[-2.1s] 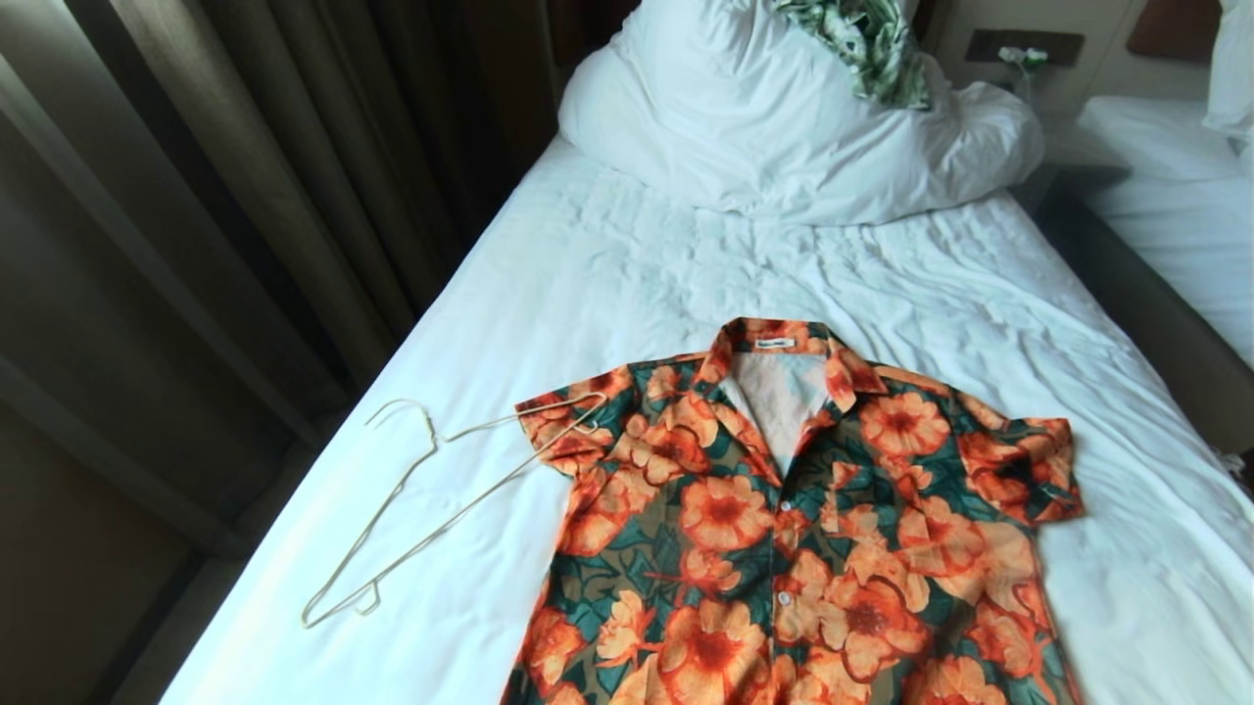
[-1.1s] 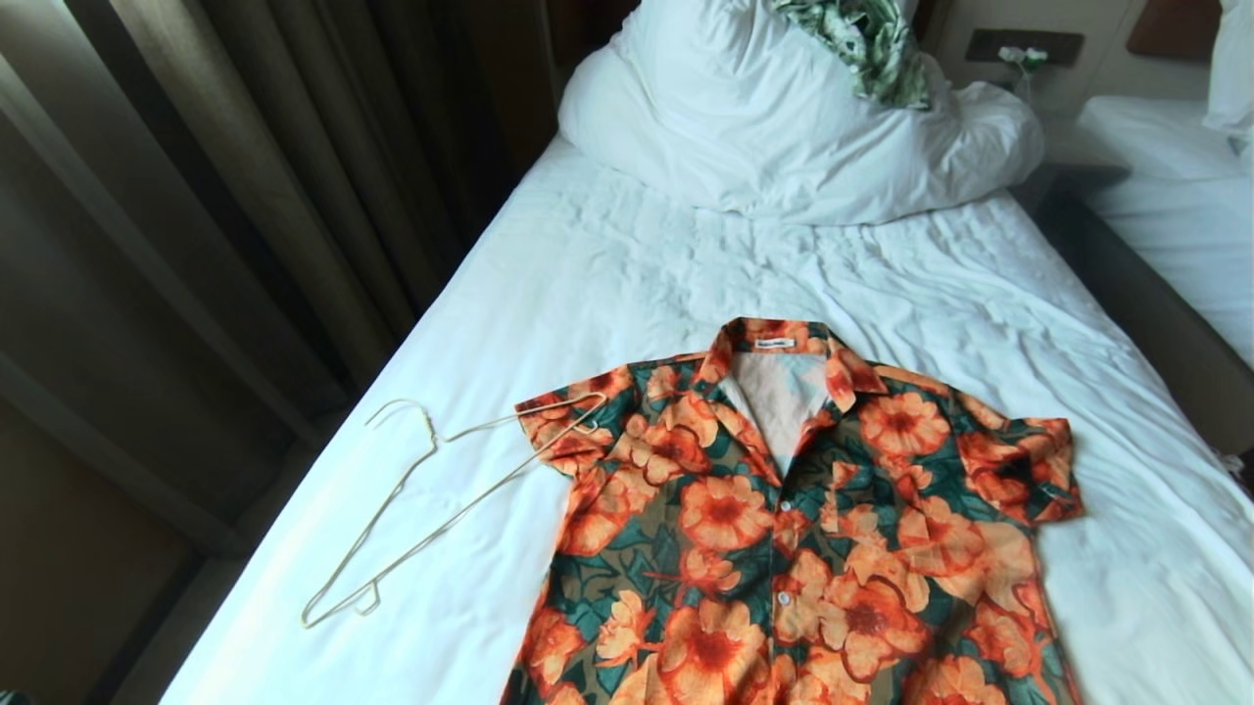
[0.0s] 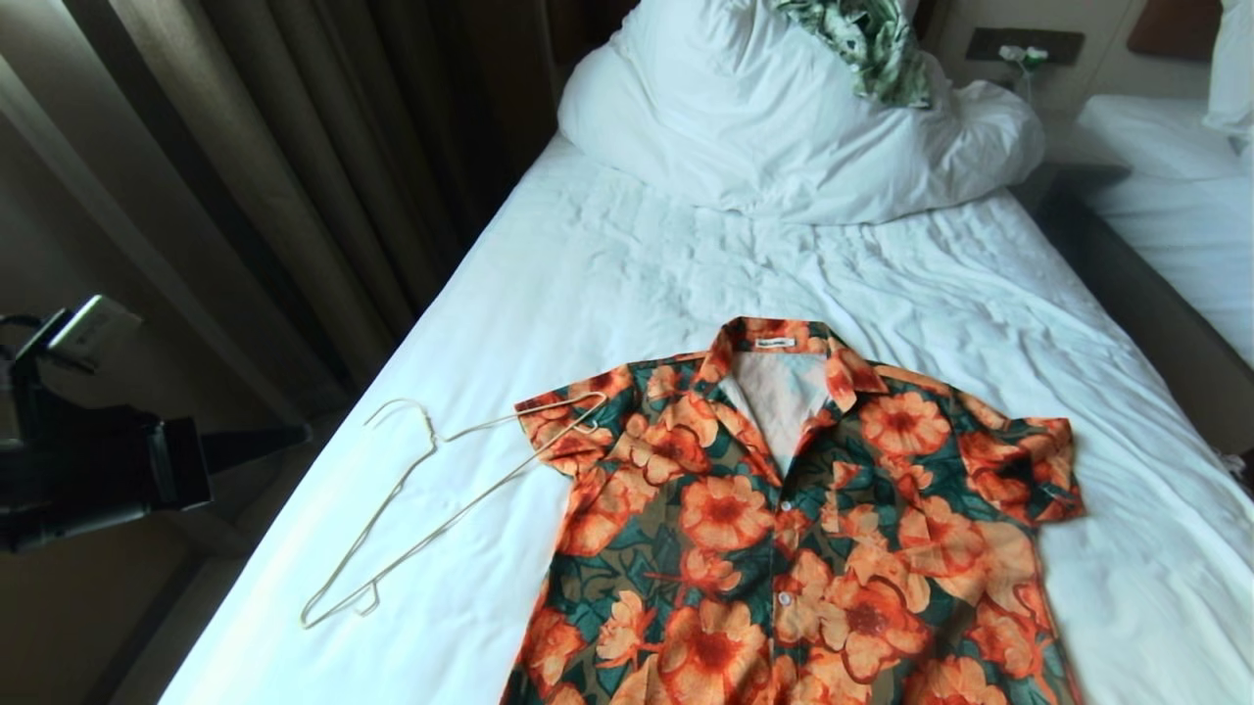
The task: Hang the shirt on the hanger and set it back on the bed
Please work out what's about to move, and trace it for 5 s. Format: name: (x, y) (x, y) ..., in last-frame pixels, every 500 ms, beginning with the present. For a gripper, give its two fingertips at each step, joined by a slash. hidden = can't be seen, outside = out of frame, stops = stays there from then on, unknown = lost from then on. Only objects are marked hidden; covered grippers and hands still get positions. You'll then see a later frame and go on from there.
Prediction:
cream wire hanger: (443, 495) (443, 495) (443, 495) (443, 495) (446, 495) (453, 495) (461, 494) (464, 494) (467, 497) (475, 500) (480, 501)
robot's left gripper: (299, 439)/(300, 439) (307, 472)/(308, 472) (315, 486)/(337, 486) (348, 523)/(377, 524) (379, 533)/(409, 536) (403, 530)/(435, 536) (418, 532)/(442, 518) (415, 526)/(439, 508) (416, 523)/(439, 502) (425, 533)/(448, 509) (443, 537)/(467, 511)

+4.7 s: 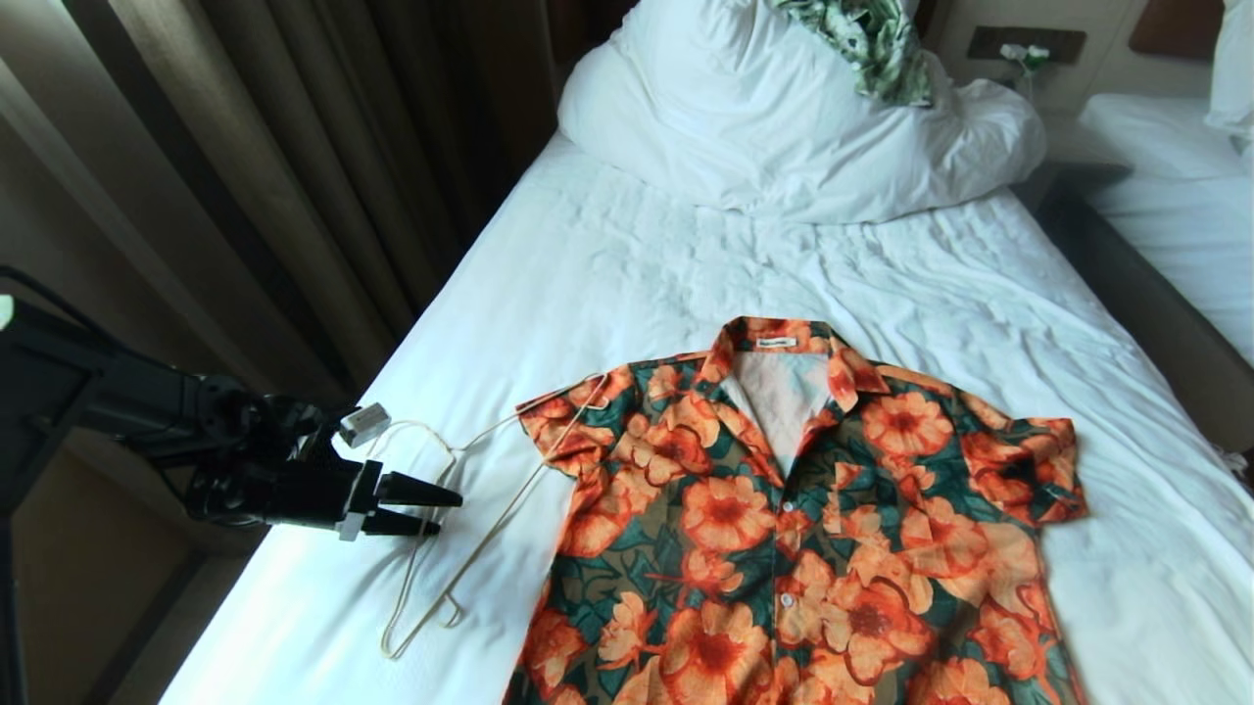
cream wire hanger: (478, 501) (481, 501) (483, 500) (482, 493) (474, 478) (462, 485) (470, 511) (490, 524) (497, 520) (507, 536) (526, 555)
robot's left gripper: (431, 536)/(454, 512) (451, 539)/(475, 513) (454, 540)/(476, 518) (461, 529)/(462, 528) (435, 513)/(436, 512) (409, 511)/(410, 510) (399, 561)/(400, 562) (400, 571)/(401, 572) (445, 547)/(447, 548) (443, 595)/(444, 597) (442, 621)/(444, 623)

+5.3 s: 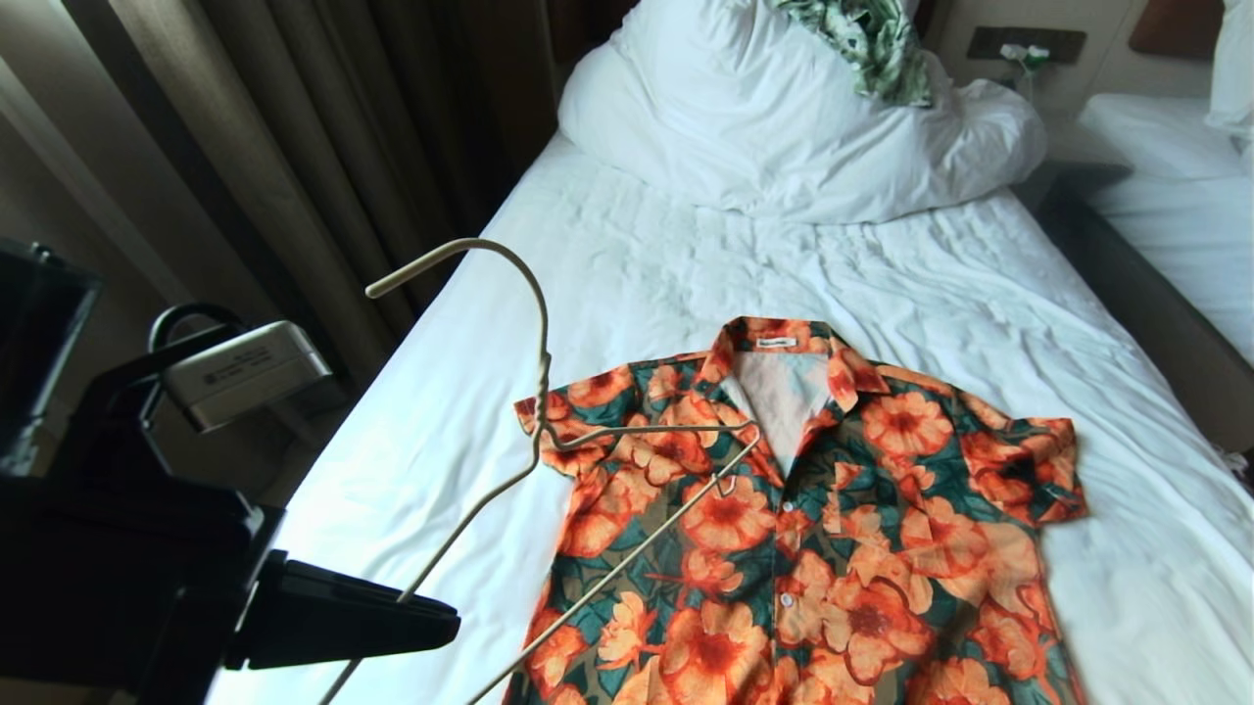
cream wire hanger: (533, 558) (530, 556) (527, 556) (531, 528) (529, 523) (524, 527) (520, 529) (514, 534) (539, 504) (610, 497) (682, 500)
robot's left gripper: (447, 627)/(448, 630) (445, 624)/(446, 627) (441, 625)/(442, 629) (468, 587)/(469, 589) (469, 580)/(471, 583) (463, 583)/(464, 586) (455, 588)/(457, 591) (449, 594)/(450, 597) (494, 536)/(496, 538) (585, 514)/(587, 516) (656, 528)/(659, 530)
robot's right gripper: outside outside (1039, 382)/(1041, 383) (893, 353)/(897, 353) (825, 377)/(872, 378) (805, 375)/(867, 376) (815, 378)/(848, 376) (847, 358)/(848, 358) (879, 359)/(880, 359) (882, 316)/(883, 316) (868, 310)/(869, 310)

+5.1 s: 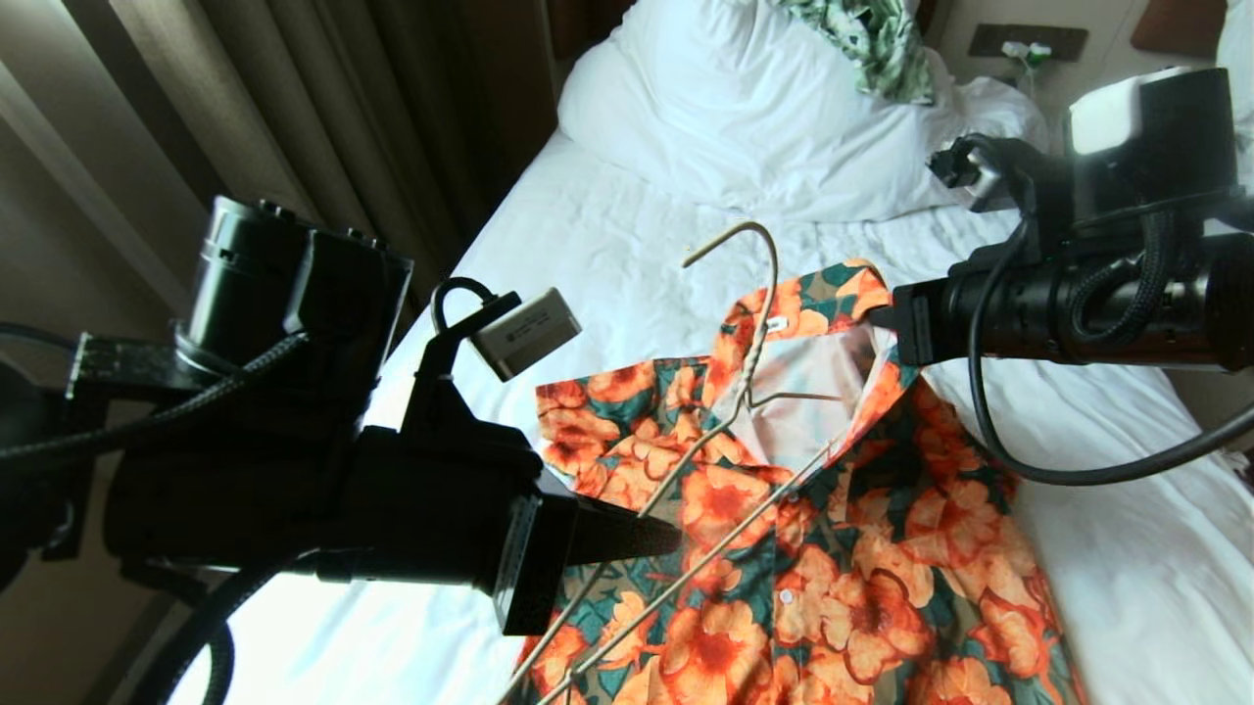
cream wire hanger: (701, 501) (718, 498) (745, 501) (770, 494) (790, 468) (811, 440) (837, 431) (827, 419) (801, 392) stops
orange floral shirt: (794, 525) (798, 520) (799, 523) (805, 519) (818, 517) (835, 517) (852, 521) (845, 525) (831, 521) stops
robot's left gripper: (667, 538)/(670, 541) (679, 528)/(682, 530) (711, 542)/(714, 544) (733, 533)/(735, 535) (733, 510)/(735, 513) (765, 484)/(768, 486) (793, 499)/(796, 502) (783, 485)/(786, 488) (744, 438)/(747, 441) (737, 430)/(739, 432) (742, 438)/(745, 440)
robot's right gripper: (863, 307)/(864, 307) (849, 286)/(851, 285) (837, 297)/(839, 296) (831, 298)/(833, 297) (860, 322)/(862, 320) (860, 355)/(861, 352) (811, 407)/(812, 404) (776, 490)/(810, 399) outside/(895, 462) outside/(966, 442) (1118, 419)/(1114, 413)

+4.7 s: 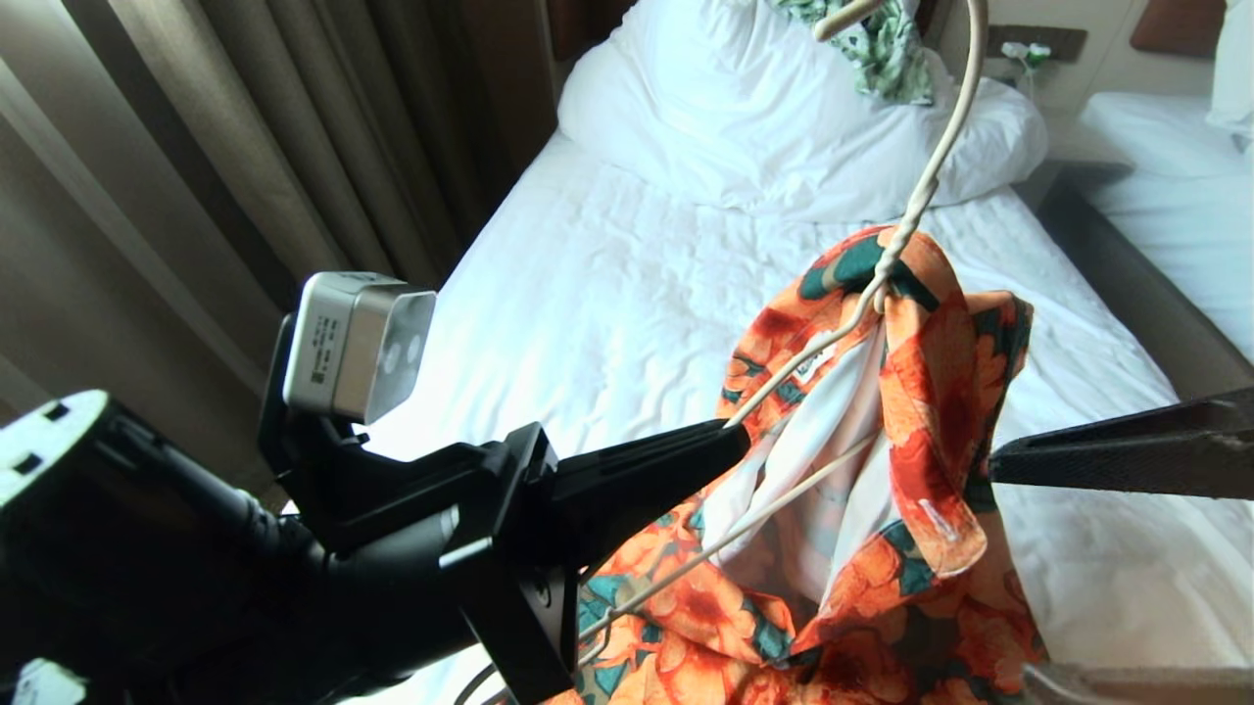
cream wire hanger: (797, 386) (810, 386) (815, 388) (819, 390) (814, 389) (809, 387) (803, 376) (803, 380) (792, 389) (790, 409) (803, 447)
orange floral shirt: (825, 519) (832, 521) (835, 520) (837, 519) (836, 518) (835, 517) (838, 513) (834, 515) (828, 512) (829, 511) (855, 517)
robot's left gripper: (738, 436)/(740, 438) (746, 438)/(749, 440) (743, 452)/(745, 454) (754, 444)/(757, 446) (756, 444)/(759, 447) (747, 441)/(750, 444) (743, 426)/(746, 428) (742, 428)/(745, 430) (733, 419)/(735, 421) (700, 391)/(703, 394) (690, 436)/(691, 437)
robot's right gripper: (1051, 701)/(997, 456) (1022, 348)/(1021, 345) (967, 254)/(967, 244) (1053, 182)/(1038, 156) (898, 255)/(891, 180) (940, 264)/(919, 175) (974, 341)/(939, 229) (898, 361)/(867, 235) (870, 389)/(845, 271) (856, 352)/(852, 338) (869, 348)/(864, 333)

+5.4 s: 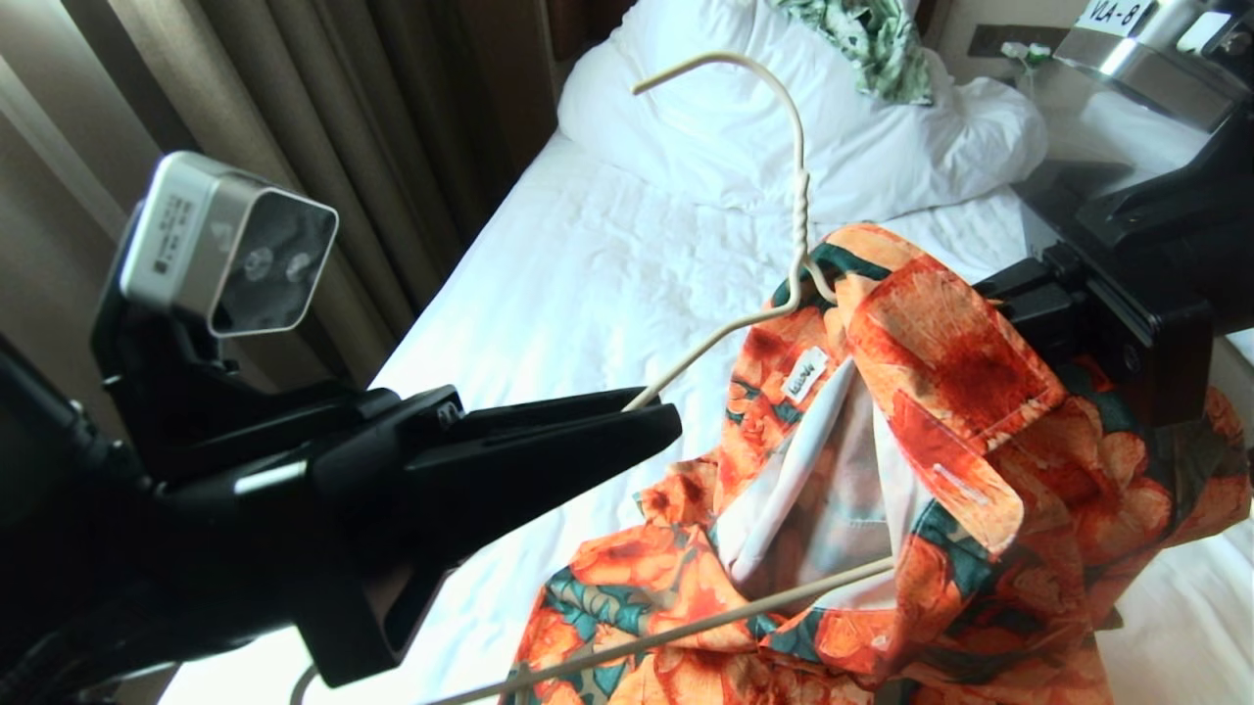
cream wire hanger: (794, 441) (843, 342) (875, 354) (888, 361) (886, 369) (895, 407) (906, 441) (912, 450) stops
orange floral shirt: (872, 521) (884, 536) (884, 546) (886, 552) (880, 558) (859, 573) (843, 586) stops
robot's left gripper: (656, 401)/(677, 426) (522, 370)/(546, 386) (511, 454)/(512, 454) (575, 476)/(577, 476) (626, 494)/(627, 494) (639, 476)/(640, 477) (678, 478)/(679, 478) (723, 513)/(730, 515) (683, 507)/(741, 522) (697, 550)/(778, 578) (701, 550)/(791, 583)
robot's right gripper: (869, 346)/(867, 337) (887, 343)/(885, 337) (920, 365)/(919, 359) (922, 369)/(922, 364) (918, 373)/(918, 369) (906, 406)/(907, 403) (929, 440)/(930, 438) (933, 456)/(934, 454) stops

